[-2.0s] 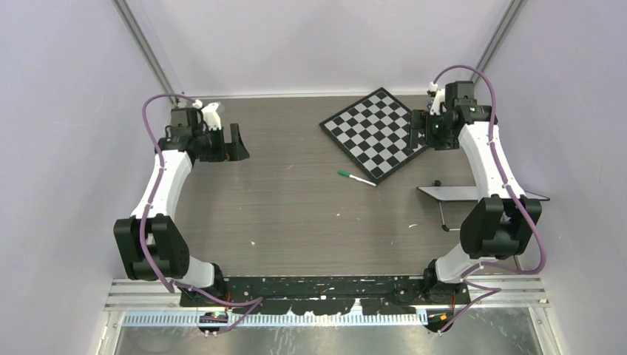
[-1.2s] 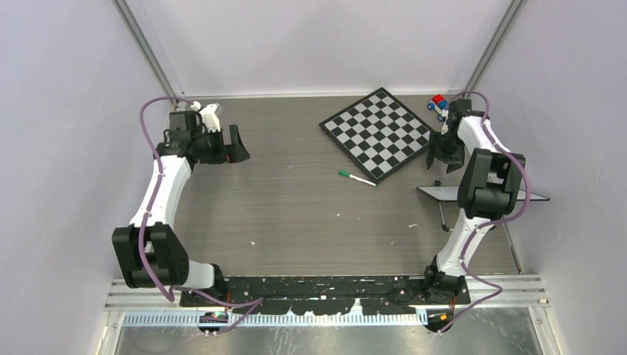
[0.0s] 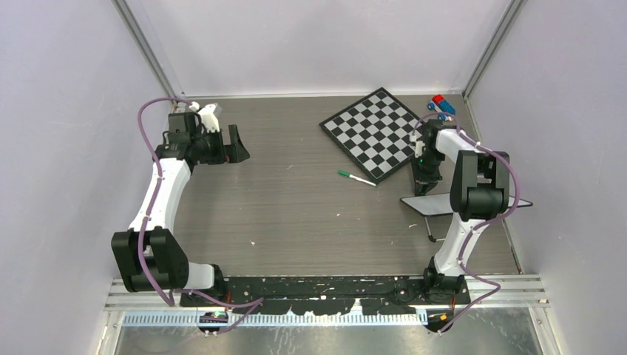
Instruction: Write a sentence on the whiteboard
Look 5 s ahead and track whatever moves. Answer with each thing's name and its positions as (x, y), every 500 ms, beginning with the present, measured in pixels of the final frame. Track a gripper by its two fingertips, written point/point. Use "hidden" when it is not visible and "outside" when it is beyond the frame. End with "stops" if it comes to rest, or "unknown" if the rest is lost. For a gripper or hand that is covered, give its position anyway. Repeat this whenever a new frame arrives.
small whiteboard with stand: (466, 204) (430, 204) (396, 204) (368, 200) (355, 186) (355, 185) (355, 185) (352, 188) (347, 194) (324, 179) (293, 155)
white marker pen: (359, 178) hidden hidden hidden hidden hidden hidden hidden hidden hidden (356, 166)
green marker cap: (344, 174) hidden hidden hidden hidden hidden hidden hidden hidden hidden (345, 154)
robot's left gripper: (224, 156)/(248, 155) (223, 157)/(248, 154) (210, 155)/(234, 149) (196, 155)/(219, 144) (194, 159)/(214, 146) (223, 150)/(245, 151) (289, 167)/(297, 178) (317, 181)/(320, 193) (319, 187)/(319, 188) (288, 192)/(290, 194) (258, 182)/(260, 183)
robot's right gripper: (417, 194)/(421, 194) (387, 202)/(391, 201) (355, 220)/(357, 216) (327, 226)/(328, 223) (331, 229)/(328, 214) (320, 215)/(321, 188) (365, 154)/(389, 136) (385, 149)/(411, 142) (384, 150)/(409, 144) (382, 153)/(406, 147) (371, 170)/(385, 166)

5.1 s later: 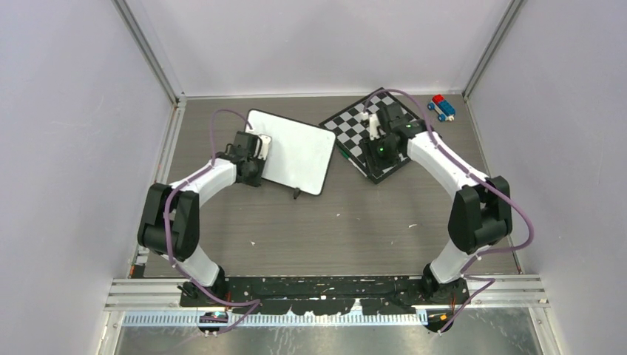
small whiteboard with stand: (289, 152) (274, 147) (274, 147) (274, 146) (279, 147) (294, 154) (313, 159) (322, 162) (322, 162) (322, 162) (317, 164)
white marker pen: (356, 166) (356, 166) (356, 166) (355, 166) (359, 166) (372, 164) (395, 147) (406, 143) stops
green marker cap: (345, 154) (345, 154) (345, 154) (345, 154) (349, 154) (364, 151) (391, 132) (404, 129) (404, 126) stops
robot's left gripper: (255, 181)/(258, 182) (248, 182)/(251, 182) (248, 182)/(251, 182) (249, 182)/(252, 182) (253, 183)/(256, 183) (269, 189)/(272, 190) (297, 200)/(310, 203) (326, 217)/(339, 231) (323, 208)/(316, 225) (326, 198)/(315, 209) (324, 207)/(321, 209)
robot's right gripper: (369, 172)/(382, 168) (361, 188)/(371, 184) (361, 189)/(375, 185) (359, 180)/(371, 176) (365, 178)/(365, 178) (377, 173)/(378, 173) (399, 161)/(399, 161) (408, 160)/(409, 160) stops

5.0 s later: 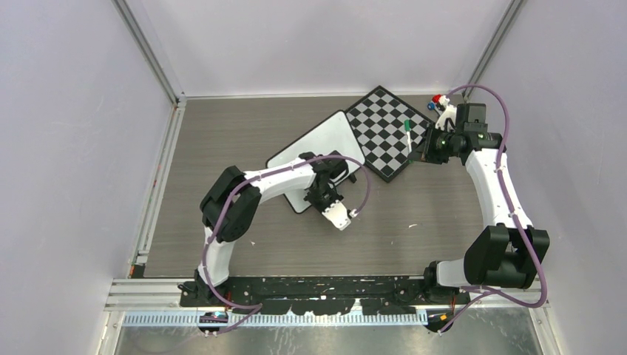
small whiteboard with stand: (315, 162) (329, 183) (333, 185) stops
white marker pen: (409, 140) (410, 140) (406, 137) (386, 126) (358, 147) (346, 173) (346, 177) (342, 171) (329, 129) (325, 123) (329, 122)
green marker cap: (407, 125) (409, 125) (403, 122) (379, 110) (343, 132) (329, 162) (329, 166) (327, 168) hidden hidden hidden
robot's left gripper: (323, 206)/(321, 208) (330, 226)/(327, 228) (348, 220)/(329, 234) (330, 144)/(339, 171) (304, 127)/(312, 130) (325, 163)/(328, 162) (331, 172)/(333, 172) (331, 170)/(331, 170) (314, 130)/(314, 129) (317, 125)/(317, 125) (321, 124)/(320, 124)
robot's right gripper: (411, 158)/(412, 158) (413, 157)/(413, 157) (412, 160)/(412, 160) (402, 135)/(403, 135) (363, 172)/(364, 172) (363, 186)/(363, 185) (363, 190)/(363, 189) (355, 189)/(369, 168) (344, 138)/(359, 132) (328, 122)/(331, 126) (327, 118)/(328, 121)

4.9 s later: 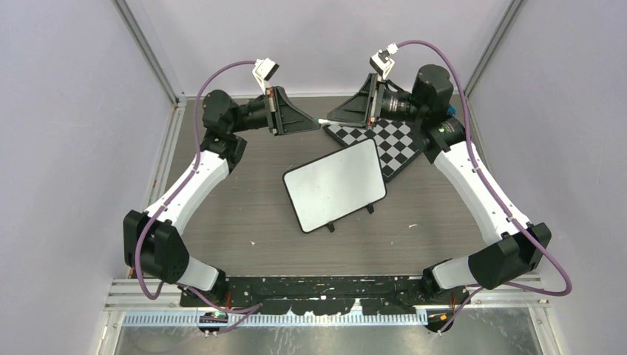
white marker pen: (329, 123) (328, 120) (331, 121) (335, 123) (337, 124) (338, 126) (338, 131) (338, 132) (339, 132) (340, 132) (354, 128)
robot's left gripper: (321, 124)/(320, 124) (318, 122)/(318, 122) (320, 124)/(320, 124) (321, 127)/(321, 127) (323, 130)/(324, 130) (323, 131)/(323, 131) (323, 136)/(323, 136) (323, 135)/(323, 135) (324, 136)/(324, 136) (325, 138)/(325, 138) (274, 118)/(274, 118)
robot's right gripper: (327, 117)/(328, 120) (326, 123)/(328, 126) (327, 127)/(328, 129) (327, 129)/(328, 131) (327, 129)/(329, 132) (328, 130)/(330, 133) (329, 131)/(331, 135) (329, 135)/(332, 138) (329, 137)/(331, 139) (331, 139)/(332, 139) (350, 126)/(351, 126)

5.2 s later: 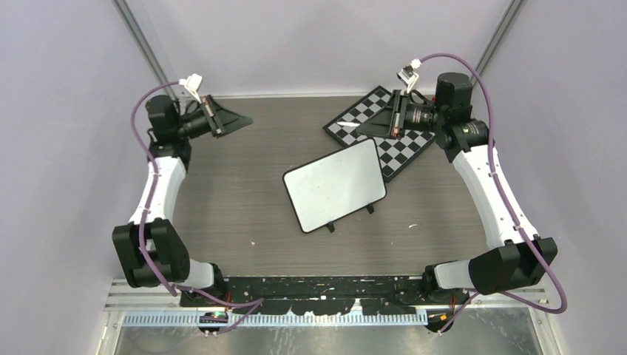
small whiteboard with stand: (335, 185) (335, 185) (335, 185) (335, 185) (335, 185) (335, 185) (335, 185) (335, 186) (337, 187) (343, 195) (349, 201)
white marker pen: (361, 126) (380, 151) (395, 148) (401, 145) (393, 144) (377, 135) (361, 137) (356, 150) (364, 159) (362, 168) (357, 178)
robot's left gripper: (251, 120)/(251, 120) (222, 180)/(224, 180) (219, 206)/(222, 207) (220, 206)/(224, 208) (220, 199)/(243, 209) (222, 152)/(250, 159) (261, 156)/(277, 161) (303, 156)/(310, 159) (322, 168)/(323, 168) (333, 178)/(333, 178) (317, 176)/(323, 177)
robot's right gripper: (357, 130)/(358, 131) (379, 155)/(381, 155) (395, 152)/(398, 152) (396, 147)/(399, 147) (393, 148)/(395, 147) (379, 134)/(382, 133) (350, 143)/(352, 141) (360, 151)/(362, 150) (365, 164)/(367, 163) (363, 178)/(364, 177) (358, 182)/(359, 180)

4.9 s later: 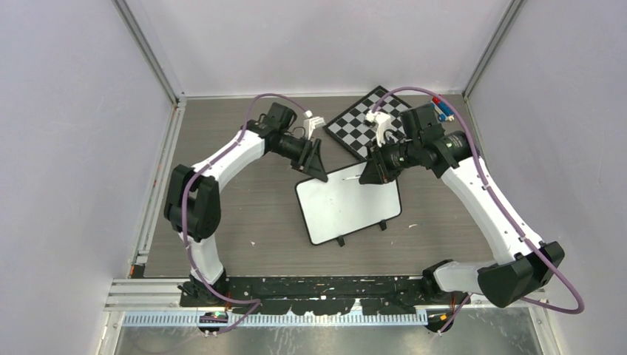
small whiteboard with stand: (349, 201) (349, 201) (351, 203) (347, 191) (344, 187) stops
white marker pen: (360, 177) (345, 188) (346, 185) (352, 183) (347, 188) (336, 187) (329, 189) (322, 191) stops
robot's left gripper: (322, 177)/(327, 179) (304, 178)/(309, 180) (316, 192)/(316, 192) (313, 184)/(314, 184) (301, 177)/(306, 179) (300, 177)/(305, 179) (303, 181)/(306, 182) stops
robot's right gripper: (361, 181)/(362, 179) (347, 191)/(349, 189) (349, 188)/(350, 186) (355, 185)/(357, 183) (350, 192)/(352, 190) (334, 188)/(335, 186) (328, 189)/(329, 187) (324, 194)/(325, 192) (323, 195)/(325, 192) (321, 195)/(323, 193) (325, 190)/(327, 188)

